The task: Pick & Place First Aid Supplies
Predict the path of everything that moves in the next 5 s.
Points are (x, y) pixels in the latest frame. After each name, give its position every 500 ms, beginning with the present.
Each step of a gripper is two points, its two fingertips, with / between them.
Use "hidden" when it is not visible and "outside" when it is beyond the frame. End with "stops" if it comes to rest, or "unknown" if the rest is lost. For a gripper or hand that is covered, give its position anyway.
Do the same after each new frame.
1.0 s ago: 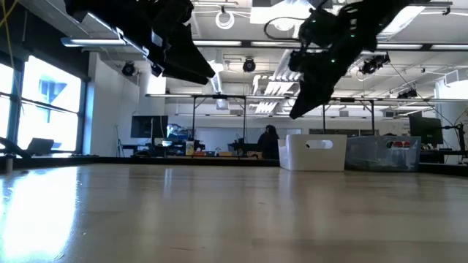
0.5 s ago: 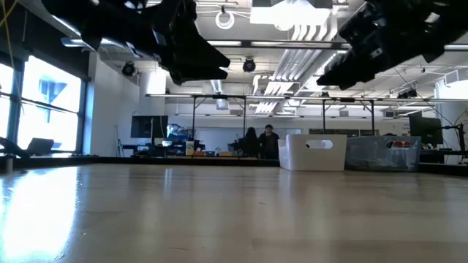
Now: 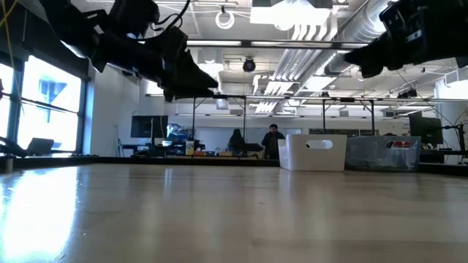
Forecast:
robot's left gripper: (215, 93)/(220, 85) (208, 98)/(215, 93) (182, 85)/(188, 78) (160, 96)/(166, 89) (156, 93)/(163, 88) (144, 90)/(147, 89) (130, 89)/(130, 88) (129, 71)/(129, 71) (127, 78)/(127, 78) stops
robot's right gripper: (343, 61)/(343, 61) (352, 42)/(352, 42) (370, 26)/(370, 26) (371, 39)/(371, 40) (370, 64)/(369, 65) stops

